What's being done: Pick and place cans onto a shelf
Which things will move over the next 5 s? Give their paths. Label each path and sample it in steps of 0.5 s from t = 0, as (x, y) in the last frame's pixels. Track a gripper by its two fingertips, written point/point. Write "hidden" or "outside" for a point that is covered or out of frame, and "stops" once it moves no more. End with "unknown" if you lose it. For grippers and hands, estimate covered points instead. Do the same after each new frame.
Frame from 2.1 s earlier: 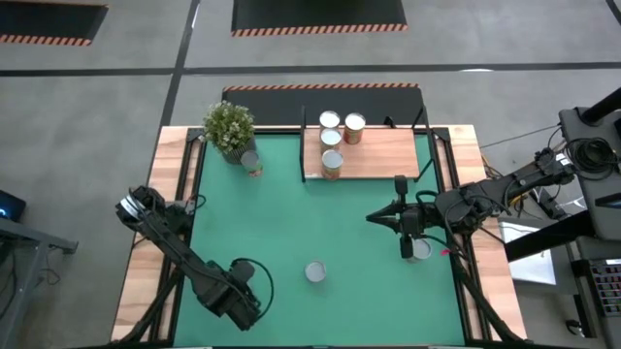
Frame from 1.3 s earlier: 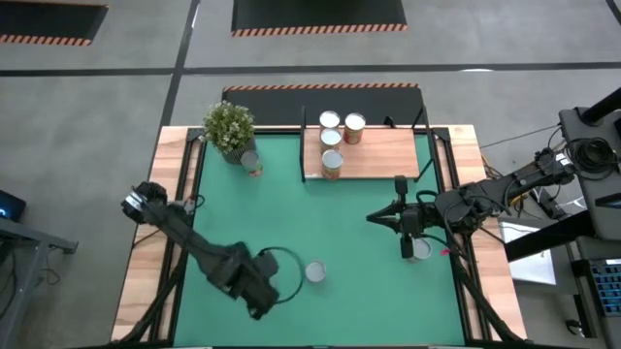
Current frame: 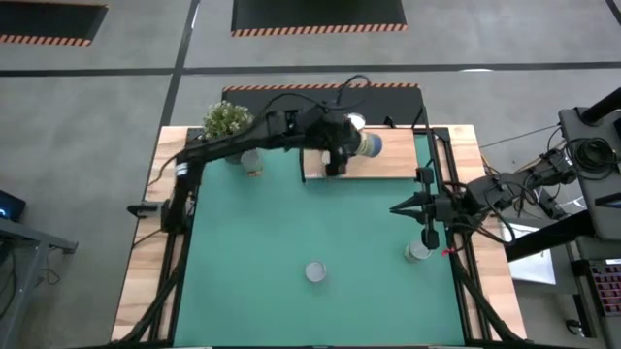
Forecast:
can with blue and yellow label: (365, 143) (370, 156) (371, 162) (369, 163) (367, 163) (366, 163) (365, 163) (360, 163) (358, 163) (362, 177) (370, 201)
robot's left gripper: (351, 131)/(353, 152) (359, 143)/(361, 162) (362, 151)/(364, 169) (359, 149)/(363, 167) (358, 149)/(362, 167) (358, 151)/(362, 169) (359, 149)/(363, 169) (363, 147)/(367, 168) (358, 164)/(358, 192) (315, 179)/(323, 207) (287, 179)/(296, 206)
robot's right gripper: (389, 211)/(389, 211) (390, 211)/(390, 211) (390, 211)/(390, 211) (390, 211)/(390, 211) (389, 211)/(389, 211) (389, 211)/(389, 211) (389, 211)/(389, 211) (389, 211)/(389, 211) (386, 191)/(386, 191) (371, 177)/(371, 177) (374, 188)/(374, 188)

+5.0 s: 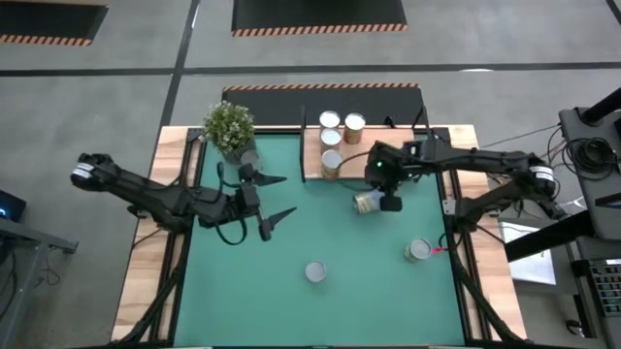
can with blue and yellow label: (370, 201) (377, 228) (384, 255) hidden hidden (360, 184) (370, 159) (367, 160) (366, 158) (364, 158) (362, 165)
robot's left gripper: (287, 179)/(296, 206) (285, 183)/(293, 210) (285, 182)/(294, 209) (286, 182)/(294, 210) (286, 183)/(294, 210) (284, 188)/(290, 217) (281, 194)/(286, 224) stops
robot's right gripper: (374, 188)/(374, 188) (377, 206)/(377, 203) (389, 255)/(387, 236) (392, 270)/(389, 251) (376, 259)/(375, 241) (356, 186)/(368, 172) (364, 167)/(378, 158) (360, 164)/(376, 157) (357, 164)/(373, 157) (357, 161)/(373, 154) (356, 167)/(371, 160)

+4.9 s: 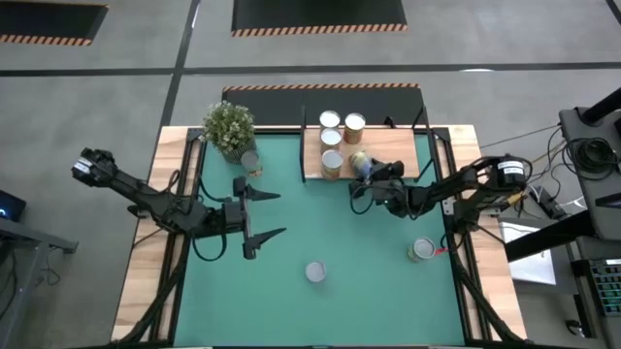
can with blue and yellow label: (362, 164) (365, 168) (367, 172) (370, 176) (356, 202) (346, 208) (342, 208) (333, 204) (327, 203) (328, 207) (328, 209)
robot's left gripper: (281, 196)/(286, 227) (281, 196)/(286, 227) (281, 196)/(286, 227) (289, 206)/(292, 237) (324, 198)/(329, 228) (341, 199)/(343, 227) (346, 198)/(349, 223) (339, 200)/(342, 222) (327, 196)/(332, 217) (329, 201)/(334, 222) (329, 201)/(334, 222)
robot's right gripper: (356, 166)/(370, 159) (358, 169)/(372, 161) (370, 160)/(383, 152) (375, 183)/(378, 167) (364, 210)/(365, 190) (354, 219)/(355, 198) (350, 220)/(351, 199) (348, 218)/(349, 193) (340, 216)/(342, 191) (330, 220)/(332, 196) (330, 218)/(331, 198)

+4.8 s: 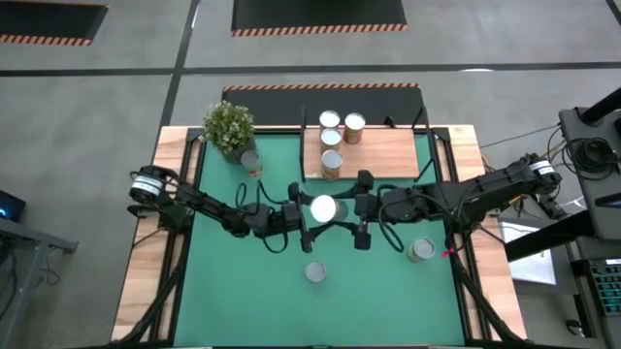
can with blue and yellow label: (328, 209) (332, 206) (352, 183) (369, 159) (368, 156) (367, 155) (366, 155) (364, 155) (364, 155) (362, 153) (358, 149)
robot's left gripper: (329, 201)/(334, 222) (329, 200)/(334, 224) (324, 196)/(332, 219) (295, 187)/(303, 212) (268, 174)/(275, 198) stops
robot's right gripper: (330, 218)/(332, 198) (332, 217)/(334, 197) (350, 193)/(357, 175) (369, 163)/(380, 154) (362, 160)/(375, 152) (361, 158)/(375, 152) (358, 160)/(374, 154) (359, 161)/(377, 153) (361, 164)/(374, 154) (369, 153)/(369, 152) (366, 150)/(366, 150)

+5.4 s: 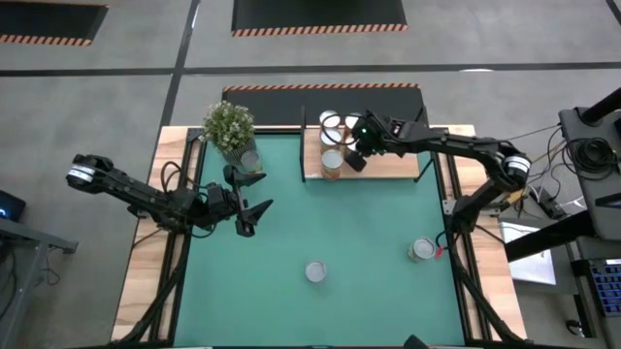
robot's left gripper: (265, 175)/(272, 199) (265, 175)/(272, 199) (265, 175)/(272, 199) (266, 176)/(273, 200) (269, 168)/(279, 189) (277, 160)/(284, 172) (276, 161)/(279, 166) stops
robot's right gripper: (358, 145)/(358, 145) (357, 140)/(357, 140) (356, 137)/(356, 137) (356, 133)/(356, 133) (361, 140)/(361, 140) (337, 120)/(337, 120) (333, 114)/(333, 114) (367, 112)/(367, 112) (372, 121)/(372, 121) (368, 121)/(368, 121) (363, 120)/(363, 120)

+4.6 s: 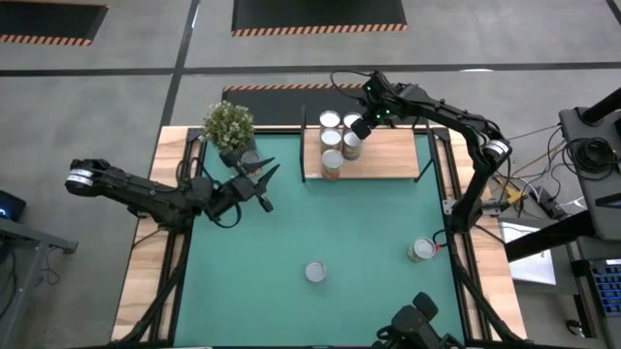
robot's left gripper: (275, 159)/(278, 163) (275, 159)/(278, 163) (275, 159)/(278, 163) (276, 160)/(279, 165) (283, 169)/(286, 174) (293, 170)/(296, 175) stops
robot's right gripper: (366, 121)/(366, 121) (363, 120)/(363, 120) (368, 123)/(368, 123) (362, 158)/(362, 158) (373, 217)/(373, 217) (374, 209)/(374, 209) (354, 152)/(354, 152) (347, 140)/(347, 140) (349, 135)/(349, 135) (351, 143)/(351, 143) (351, 152)/(351, 152)

